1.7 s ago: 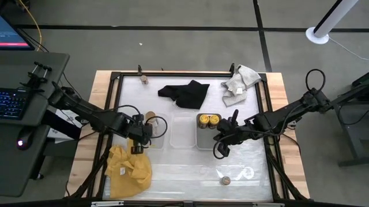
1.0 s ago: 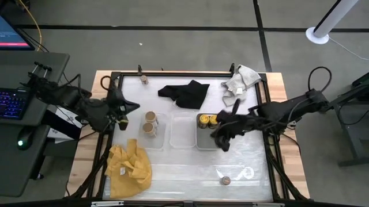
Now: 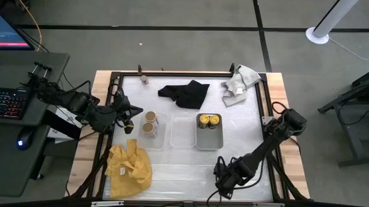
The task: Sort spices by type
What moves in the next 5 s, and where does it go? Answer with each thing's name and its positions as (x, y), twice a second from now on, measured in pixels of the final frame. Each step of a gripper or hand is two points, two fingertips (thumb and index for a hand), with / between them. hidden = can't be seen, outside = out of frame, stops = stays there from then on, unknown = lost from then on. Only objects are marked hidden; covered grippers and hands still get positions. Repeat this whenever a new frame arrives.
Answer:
robot's left gripper: (143, 109)/(143, 109) (143, 109)/(143, 109) (143, 109)/(143, 109) (143, 109)/(143, 109) (143, 109)/(143, 109) (143, 109)/(143, 109) (142, 95)/(142, 95) (140, 79)/(140, 79) (141, 76)/(143, 76) (143, 76)/(144, 76) (142, 79)/(142, 79)
robot's right gripper: (225, 187)/(229, 177) (223, 185)/(227, 176) (214, 164)/(215, 156) (184, 132)/(185, 125) (189, 141)/(190, 135) (189, 143)/(192, 134) (188, 132)/(191, 122) (192, 122)/(197, 113) (199, 136)/(206, 127) (204, 140)/(212, 132) (206, 139)/(214, 132)

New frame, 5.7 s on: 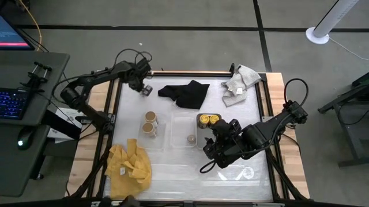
robot's left gripper: (139, 90)/(139, 90) (137, 97)/(137, 97) (139, 85)/(142, 88) (138, 89)/(146, 94) (138, 92)/(146, 97) (141, 91)/(144, 93) (158, 86)/(161, 89) (180, 133)/(180, 138) (180, 134)/(180, 139) (182, 134)/(181, 143) (185, 134)/(181, 142)
robot's right gripper: (206, 138)/(214, 130) (206, 137)/(214, 129) (205, 137)/(213, 129) (206, 140)/(213, 131) (206, 140)/(213, 131) (206, 140)/(213, 131) (209, 138)/(217, 129) (214, 136)/(221, 127) stops

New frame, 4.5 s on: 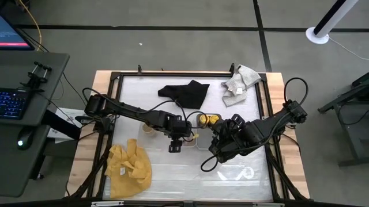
robot's left gripper: (182, 134)/(181, 143) (185, 134)/(181, 142) (187, 133)/(181, 140) (185, 136)/(178, 143) (185, 137)/(180, 142) (181, 130)/(179, 135) (181, 125)/(180, 130) (182, 125)/(181, 130) (184, 123)/(183, 129) (182, 123)/(181, 129) (161, 121)/(162, 130)
robot's right gripper: (213, 136)/(221, 127) (213, 136)/(220, 127) (213, 136)/(220, 127) (213, 136)/(220, 127) (213, 136)/(220, 127) (213, 136)/(220, 127) (196, 138)/(199, 126) (188, 133)/(186, 121) (185, 133)/(182, 122) (184, 131)/(182, 123) (189, 130)/(187, 122)

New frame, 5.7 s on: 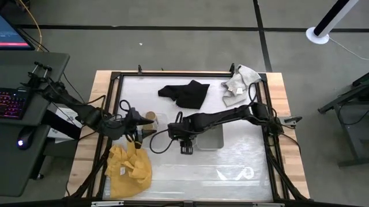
robot's left gripper: (154, 122)/(157, 130) (154, 122)/(157, 130) (153, 122)/(156, 130) (153, 122)/(156, 130) (153, 122)/(156, 130) (154, 122)/(157, 130) (154, 122)/(157, 130) (154, 120)/(157, 129) (144, 108)/(147, 116) (157, 107)/(157, 107) (144, 108)/(144, 108)
robot's right gripper: (183, 144)/(183, 137) (185, 145)/(187, 138) (184, 146)/(187, 139) (184, 132)/(188, 126) (189, 130)/(189, 130) (192, 132)/(192, 132) (193, 141)/(193, 141) (193, 143)/(193, 143) (193, 127)/(193, 127) (212, 108)/(212, 108) (233, 103)/(233, 103)

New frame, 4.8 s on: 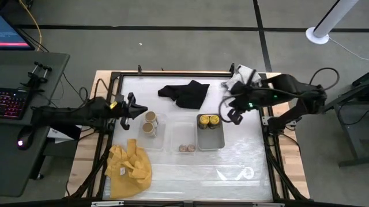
robot's right gripper: (229, 105)/(229, 105) (237, 106)/(237, 106) (235, 114)/(235, 114) (237, 112)/(237, 112) (231, 116)/(231, 116) stops

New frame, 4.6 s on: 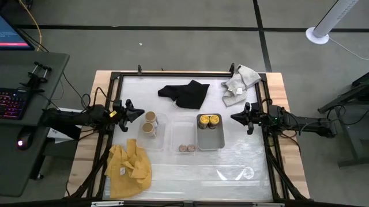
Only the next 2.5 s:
human hand: outside (2, 166)/(15, 162) (9, 144)/(28, 136) (12, 144)/(26, 130) (13, 142)/(25, 129) (14, 141)/(24, 128)

